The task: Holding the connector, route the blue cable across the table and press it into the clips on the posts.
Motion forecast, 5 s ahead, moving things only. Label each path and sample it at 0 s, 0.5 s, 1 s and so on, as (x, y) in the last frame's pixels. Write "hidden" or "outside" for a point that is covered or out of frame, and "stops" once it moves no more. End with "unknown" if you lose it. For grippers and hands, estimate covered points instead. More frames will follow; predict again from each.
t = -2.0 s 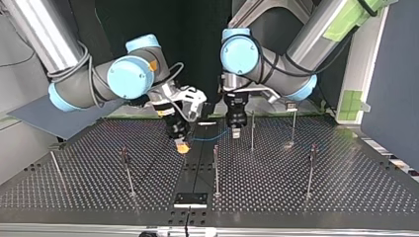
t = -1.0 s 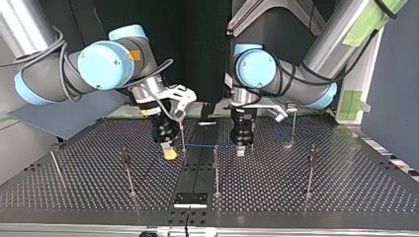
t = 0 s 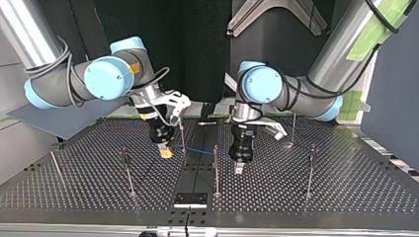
blue cable with connector: (247, 134) (244, 137) (242, 138) (241, 138) (241, 136) stops
robot's left gripper: (237, 171) (236, 182) (238, 183) (240, 176) (244, 158) (238, 140) (226, 131) (200, 133) (187, 137) (188, 144) (187, 153)
robot's right gripper: (170, 148) (162, 158) (157, 165) (156, 165) (155, 164) (155, 161) stops

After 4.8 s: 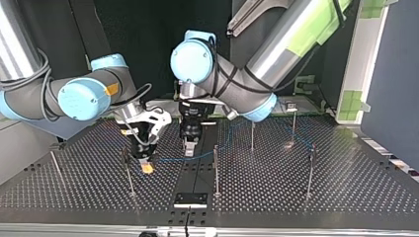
blue cable with connector: (239, 134) (238, 135) (238, 136) (238, 136) (238, 134) (238, 132) (240, 130) (240, 128) (239, 126) (238, 124) (236, 122)
robot's left gripper: (187, 149) (184, 163) (187, 169) (190, 167) (190, 166) (192, 153) (196, 152) (195, 144) (201, 141) (202, 121) (209, 101)
robot's right gripper: (152, 162) (153, 162) (153, 162) (153, 162) (151, 162) (155, 159) (160, 148) (164, 136) (161, 126) (159, 117) (160, 108)

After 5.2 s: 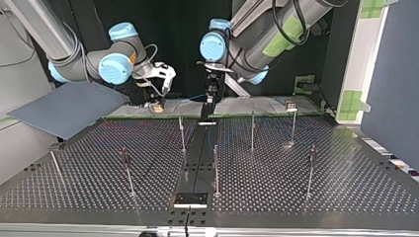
robot's left gripper: (208, 101) (205, 109) (200, 113) (197, 124) (195, 124) (198, 125) (197, 116) (193, 110) (195, 116) (196, 130) (198, 115)
robot's right gripper: (161, 105) (155, 108) (159, 105) (155, 116) (152, 116) (151, 118) (154, 118) (154, 117) (149, 118) stops

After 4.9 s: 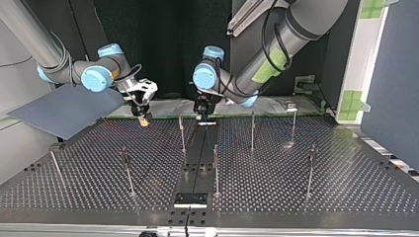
robot's left gripper: (197, 119) (194, 114) (192, 122) (198, 133) (199, 137) (200, 127) (192, 112) (172, 105) (167, 104) (164, 112) (157, 117)
robot's right gripper: (148, 119) (148, 119) (147, 121) (145, 123) (141, 124) (141, 124) (142, 123) (141, 123) (137, 124) (134, 124) (131, 124)

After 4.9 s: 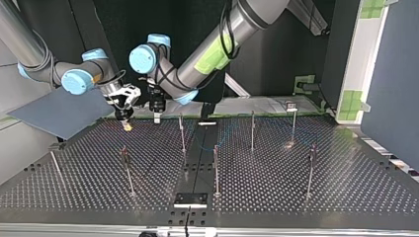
blue cable with connector: (225, 128) (225, 128) (225, 128) (225, 128) (224, 127) (223, 126) (220, 125) (216, 127) (213, 129) (210, 130) (208, 132)
robot's left gripper: (156, 118) (156, 120) (160, 121) (160, 119) (158, 117) (160, 115) (149, 113) (145, 114) (160, 125) (154, 124) (153, 136)
robot's right gripper: (131, 124) (131, 124) (132, 124) (132, 124) (132, 124) (131, 125) (125, 131) (118, 136) (110, 140) (101, 144) (96, 145)

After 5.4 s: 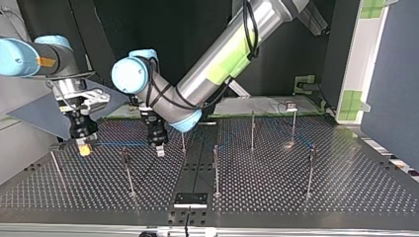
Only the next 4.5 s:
robot's left gripper: (160, 154) (156, 167) (149, 164) (148, 156) (139, 136) (117, 113) (124, 116) (150, 128) (158, 118) (168, 108)
robot's right gripper: (92, 148) (85, 150) (82, 149) stops

